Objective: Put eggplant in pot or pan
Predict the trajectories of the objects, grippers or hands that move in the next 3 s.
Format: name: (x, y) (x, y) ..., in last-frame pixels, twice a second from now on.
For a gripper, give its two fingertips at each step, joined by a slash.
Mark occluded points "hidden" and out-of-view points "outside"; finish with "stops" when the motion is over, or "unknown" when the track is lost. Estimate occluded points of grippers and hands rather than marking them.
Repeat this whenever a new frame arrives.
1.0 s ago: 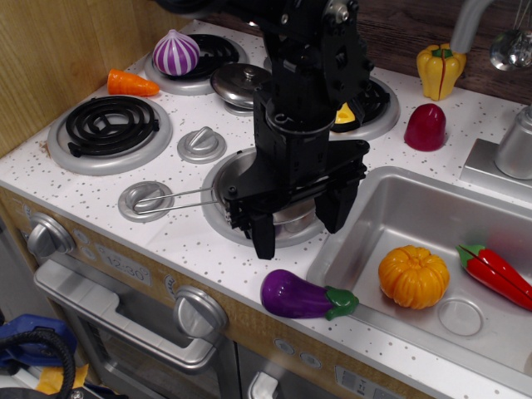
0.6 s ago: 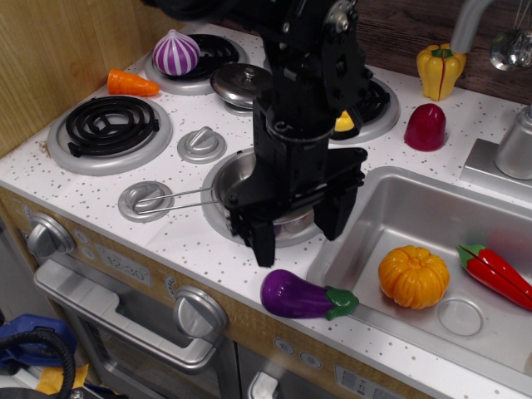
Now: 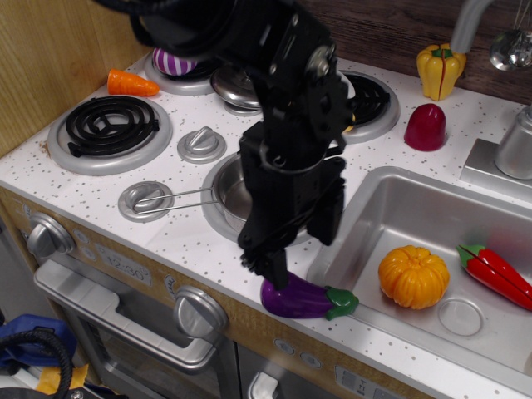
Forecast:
purple toy eggplant: (305, 297) (304, 298) (299, 302) (301, 304) (286, 258) (267, 202) (252, 166)
black robot gripper: (280, 288)/(327, 244) (267, 326)/(310, 277) (262, 332)/(303, 287) (264, 330)/(300, 292) (249, 280)/(287, 247) (228, 220)/(271, 191) (212, 181)/(258, 155)

